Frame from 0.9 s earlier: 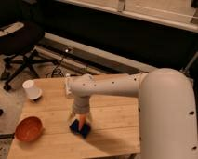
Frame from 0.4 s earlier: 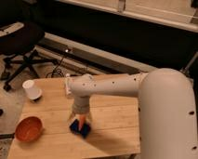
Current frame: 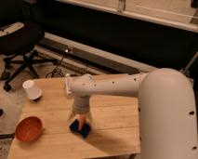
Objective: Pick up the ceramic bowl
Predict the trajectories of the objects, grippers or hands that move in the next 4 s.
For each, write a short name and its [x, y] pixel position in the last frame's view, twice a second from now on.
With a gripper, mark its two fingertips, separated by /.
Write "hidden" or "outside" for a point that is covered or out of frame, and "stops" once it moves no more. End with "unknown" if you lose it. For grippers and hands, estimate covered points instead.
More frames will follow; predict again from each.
red-brown ceramic bowl: [29, 129] [29, 129] [29, 129] [29, 129] [29, 129] [29, 129] [29, 129] [28, 130] [26, 135]
robot's right gripper: [88, 121]/[67, 121] [88, 121]/[67, 121] [88, 121]/[67, 121] [80, 119]/[57, 121] [62, 119]/[36, 126] [46, 121]/[20, 132] [49, 120]/[24, 130] [42, 129]/[28, 135] [37, 128]/[35, 128]

